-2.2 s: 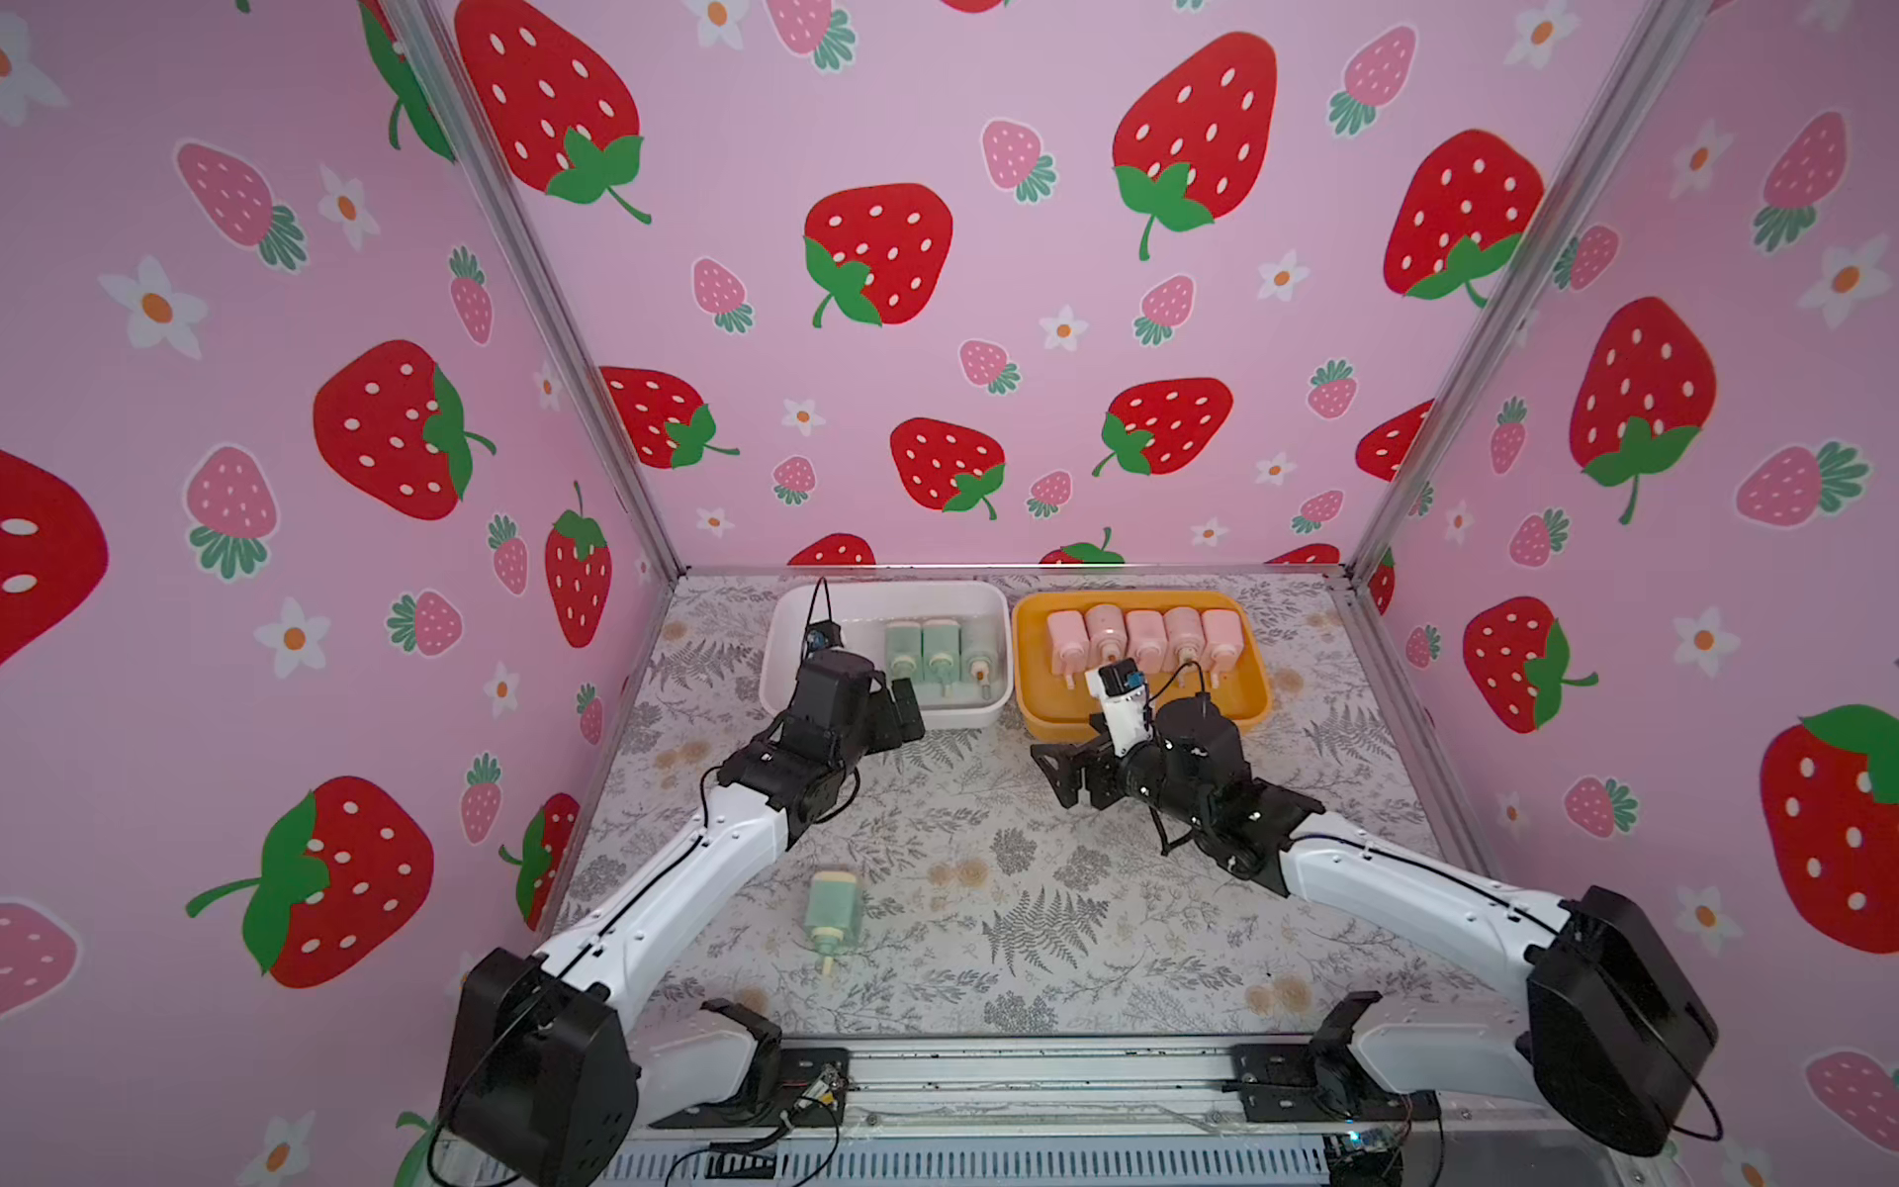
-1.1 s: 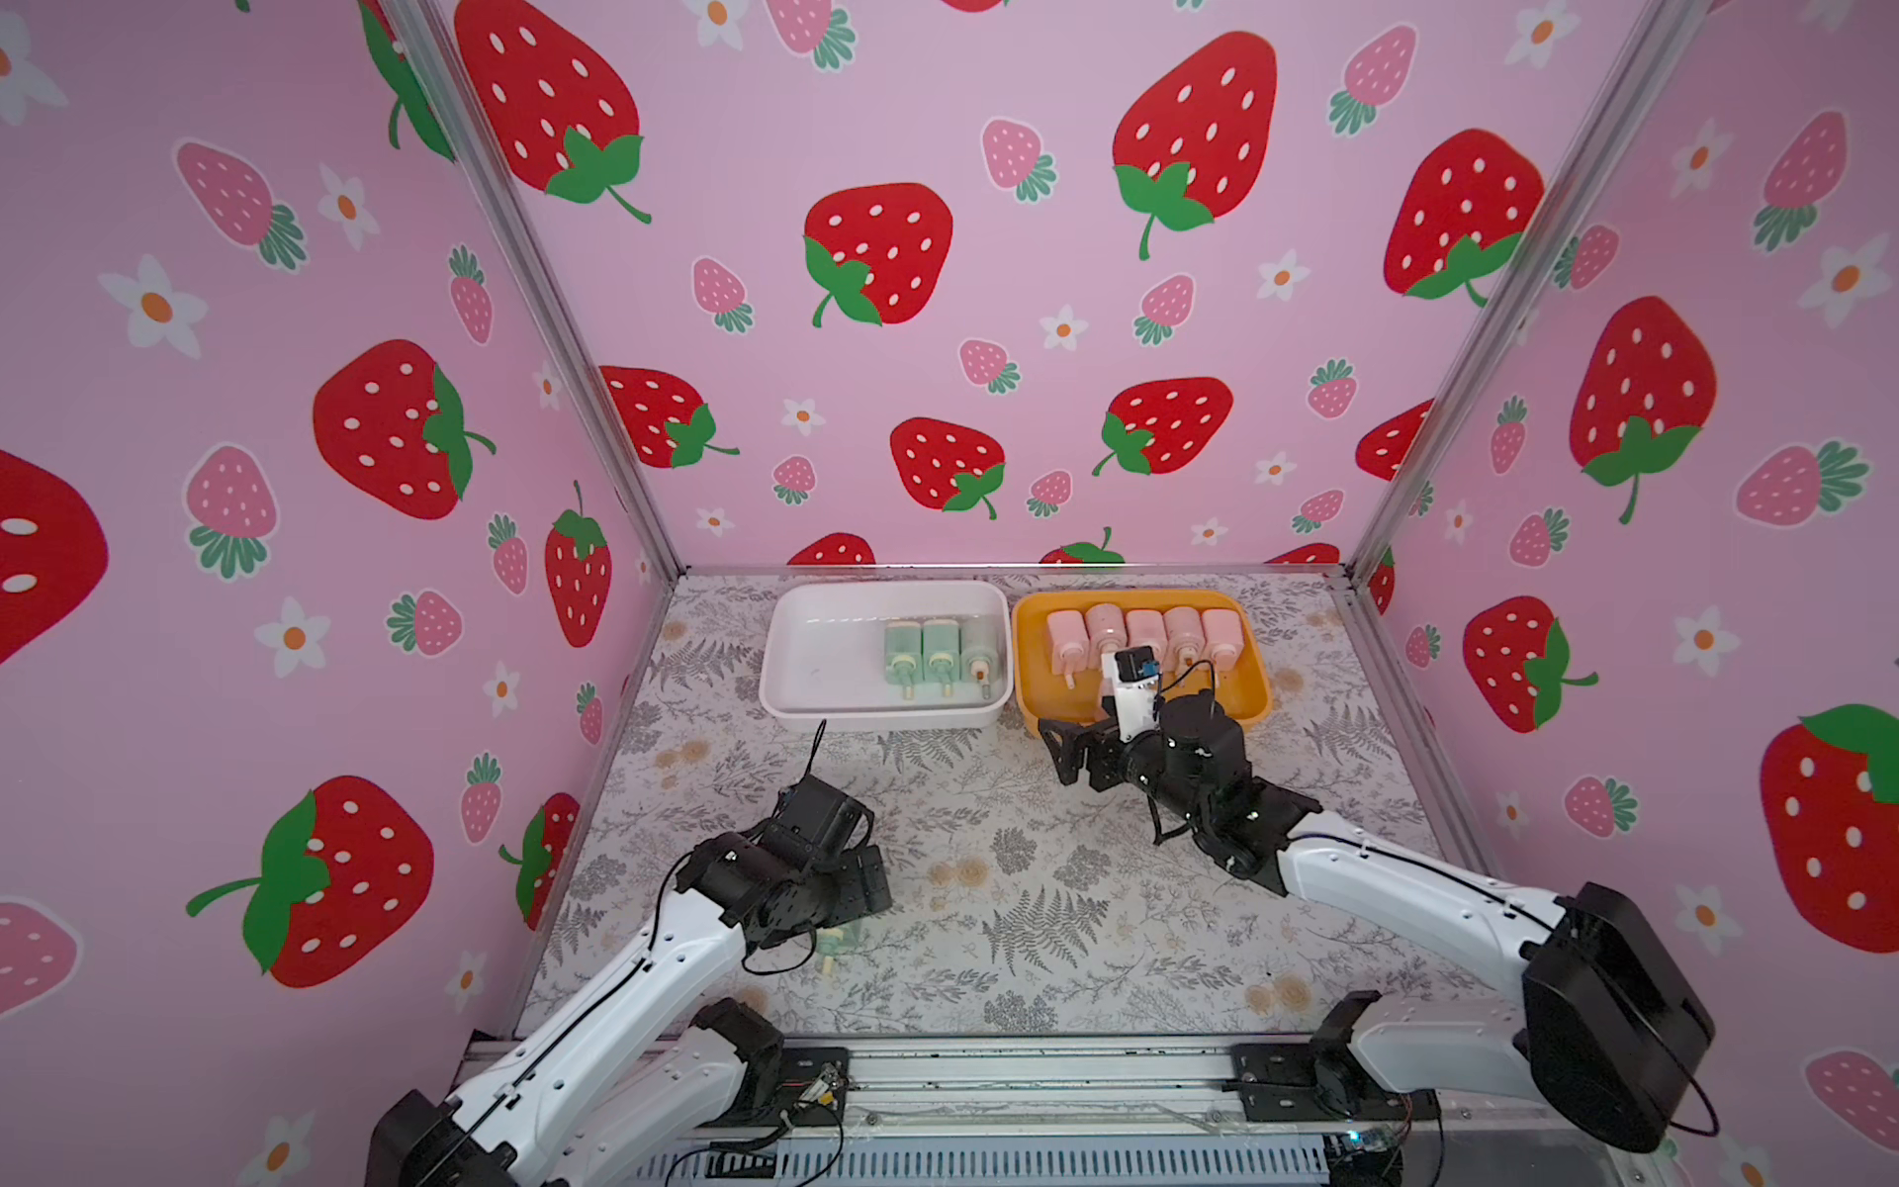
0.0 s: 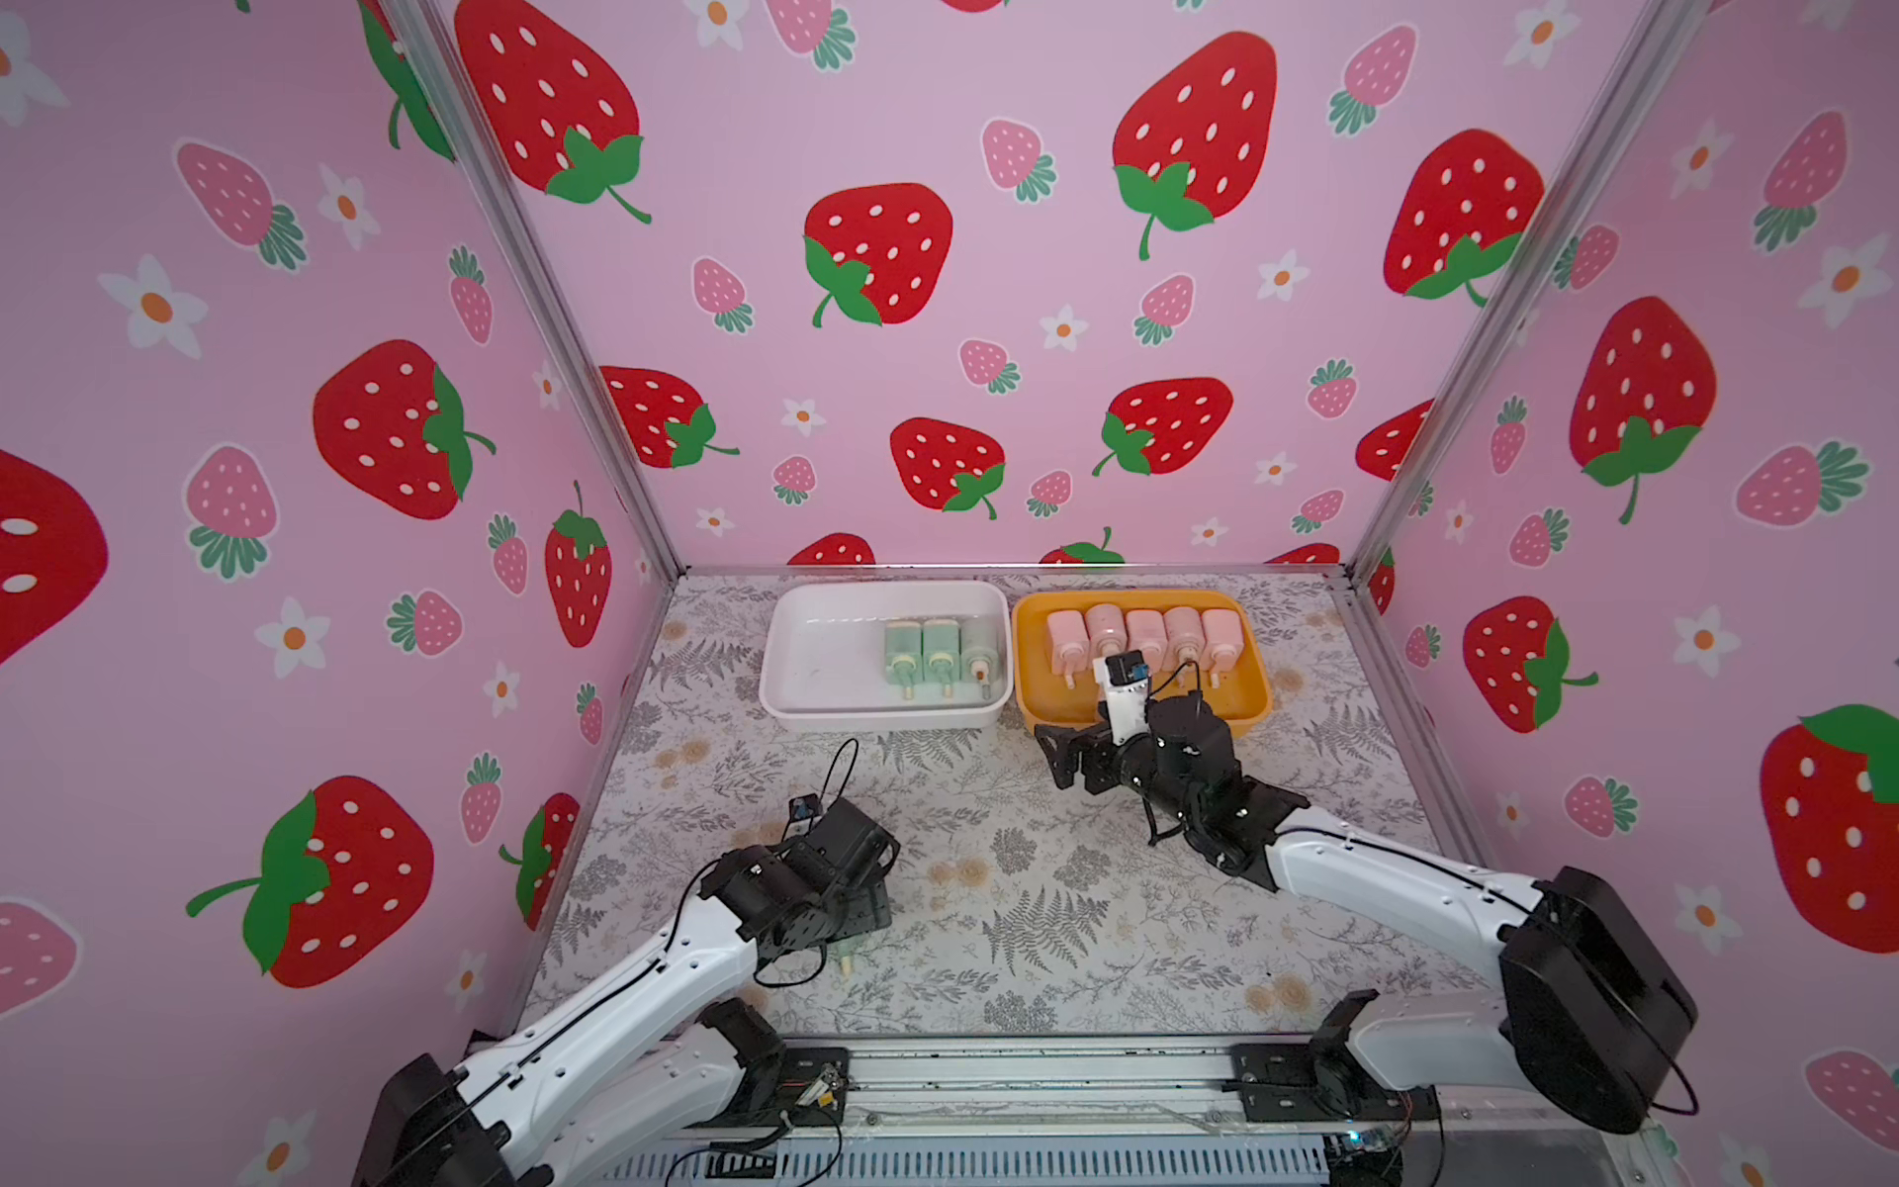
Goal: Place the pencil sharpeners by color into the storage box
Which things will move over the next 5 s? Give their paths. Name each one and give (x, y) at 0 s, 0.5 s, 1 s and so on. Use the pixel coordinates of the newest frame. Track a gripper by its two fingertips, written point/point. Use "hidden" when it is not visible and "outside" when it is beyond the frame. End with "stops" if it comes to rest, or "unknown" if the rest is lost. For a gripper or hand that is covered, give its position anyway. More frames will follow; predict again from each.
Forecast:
green pencil sharpener: (846, 911) (847, 909) (848, 906) hidden hidden hidden hidden (851, 654) stops
robot's left gripper: (805, 922)/(872, 902) (802, 918)/(861, 902) (809, 919)/(859, 907) (814, 911)/(860, 901) (817, 800)/(862, 789) (825, 673)/(868, 664) (827, 633)/(864, 623) (837, 659)/(868, 644) (840, 645)/(871, 631) (844, 652)/(875, 639) (846, 658)/(878, 646)

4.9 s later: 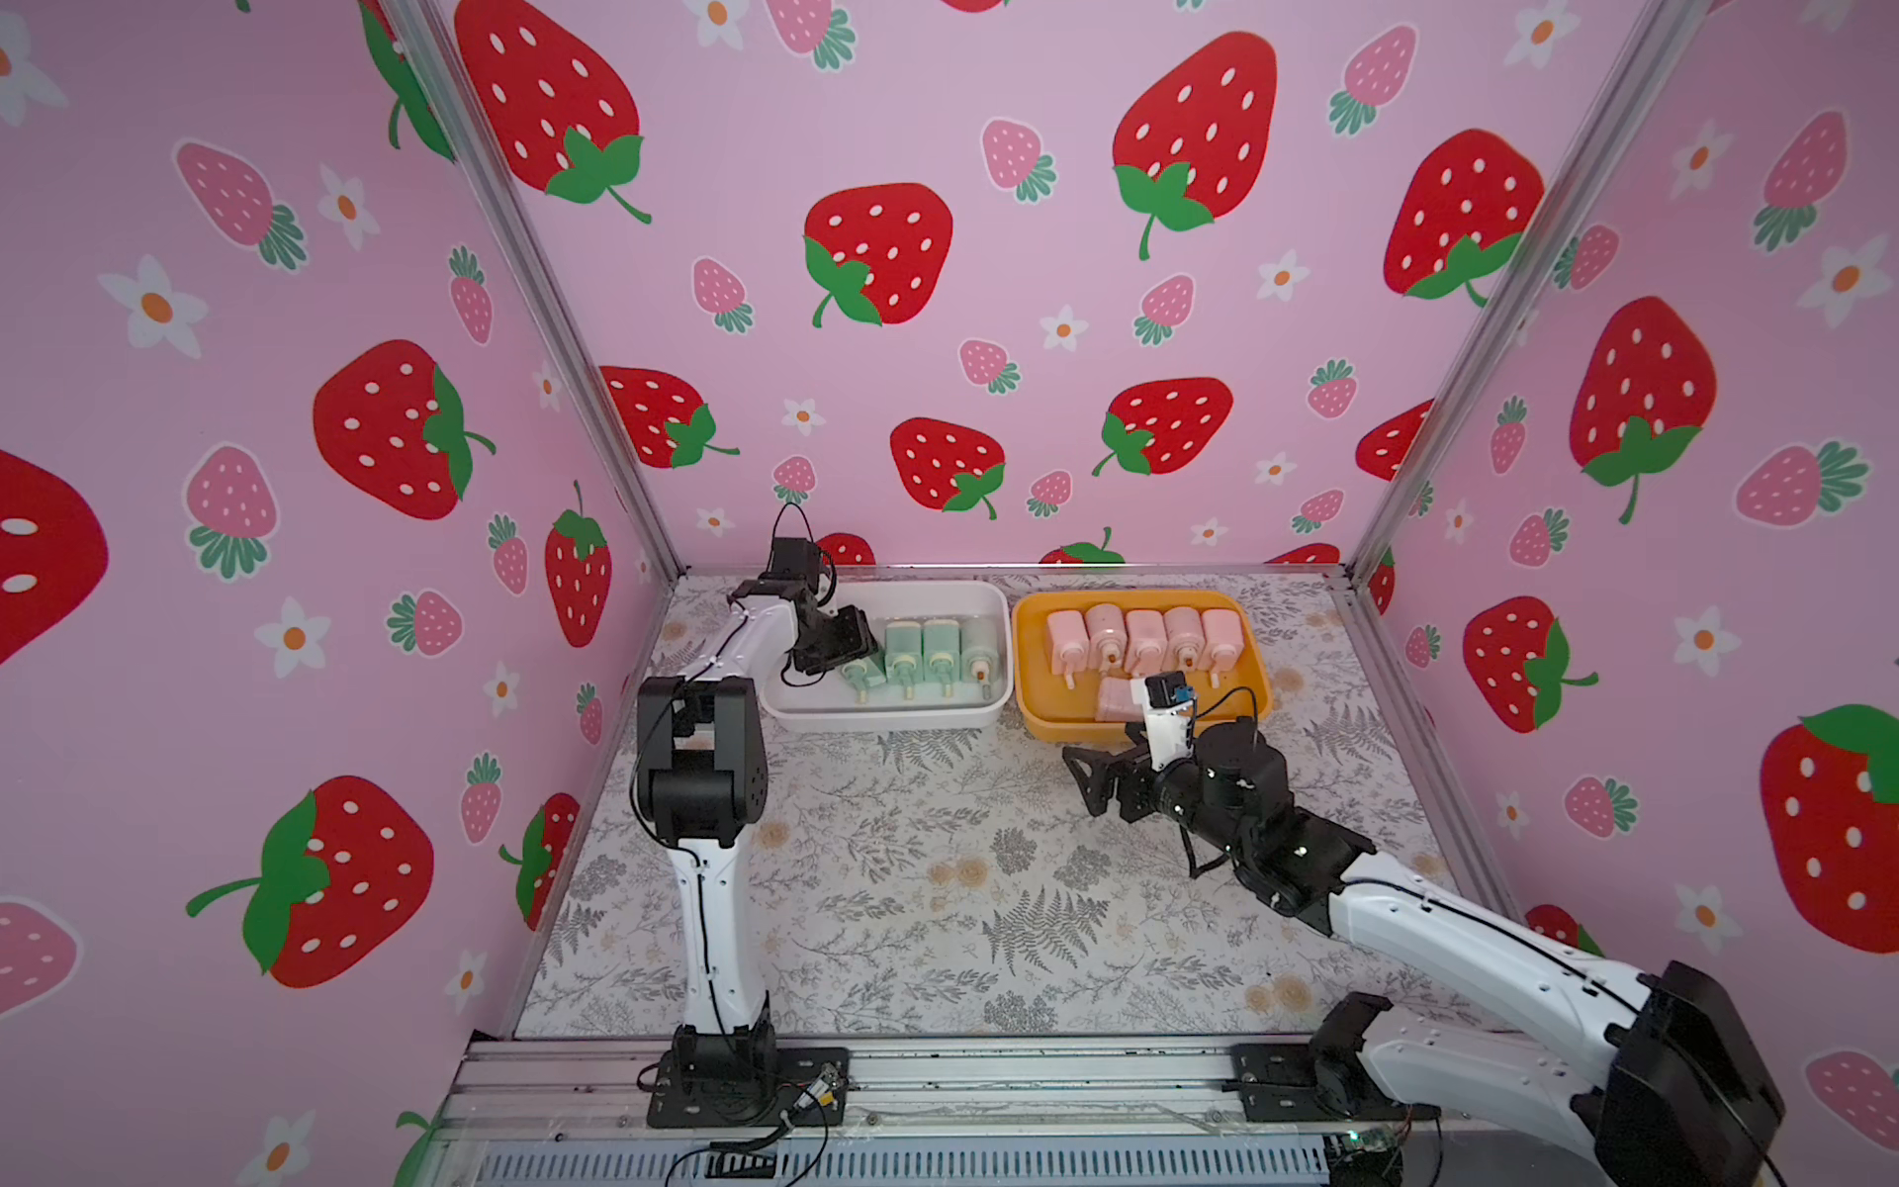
robot's left gripper: (846, 659)/(878, 647) (846, 656)/(879, 645) (847, 660)/(883, 647) (845, 655)/(887, 639) (843, 643)/(894, 616) (851, 650)/(900, 621) (828, 640)/(885, 616) (762, 712)/(830, 690) (731, 747)/(798, 725) (762, 742)/(827, 735) (749, 741)/(817, 730)
robot's right gripper: (1065, 751)/(1123, 726) (1066, 752)/(1124, 726) (1069, 749)/(1127, 724) (1071, 748)/(1129, 723) (1085, 753)/(1144, 730) (1094, 756)/(1154, 735) (1120, 737)/(1192, 718) (1230, 696)/(1305, 704) (1228, 727)/(1295, 736) stops

